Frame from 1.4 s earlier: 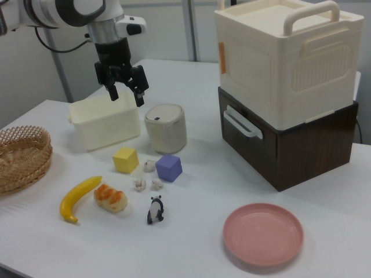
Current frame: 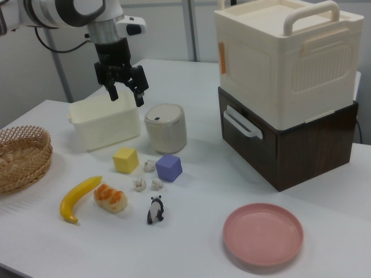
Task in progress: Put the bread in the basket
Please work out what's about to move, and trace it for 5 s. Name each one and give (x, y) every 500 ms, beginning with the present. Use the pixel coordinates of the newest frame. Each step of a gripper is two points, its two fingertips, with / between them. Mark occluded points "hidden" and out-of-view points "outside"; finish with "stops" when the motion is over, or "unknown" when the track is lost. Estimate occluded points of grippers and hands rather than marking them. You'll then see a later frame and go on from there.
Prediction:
toy bread with orange top: (111, 198) (111, 198) (111, 198) (111, 198) (111, 198) (111, 198) (111, 198) (111, 198) (111, 198) (111, 194) (111, 189)
gripper: (140, 105)/(117, 100) (140, 106)/(117, 100) (140, 106)/(117, 100) (139, 107)/(116, 102) (127, 111)/(103, 107) (130, 114)/(101, 115) (125, 133)/(93, 138) (113, 164)/(84, 175) (113, 186)/(88, 200) (118, 192)/(95, 207) (115, 199)/(104, 207)

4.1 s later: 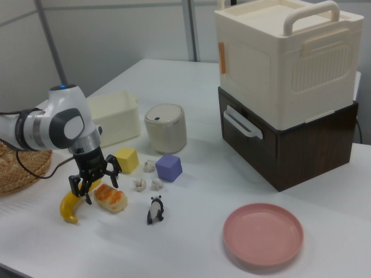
toy bread with orange top: (111, 198) (111, 193) (112, 187) (108, 179) (89, 157) (51, 150) (13, 145) (5, 150) (0, 154) stops
gripper: (115, 188)/(90, 203) (118, 193)/(96, 208) (115, 199)/(105, 206) (117, 179)/(105, 185) (97, 158)/(85, 158) (50, 140)/(40, 139) (19, 144)/(8, 143) (15, 146)/outside (33, 135)/(12, 133) (82, 120)/(62, 119) (117, 112)/(93, 109)

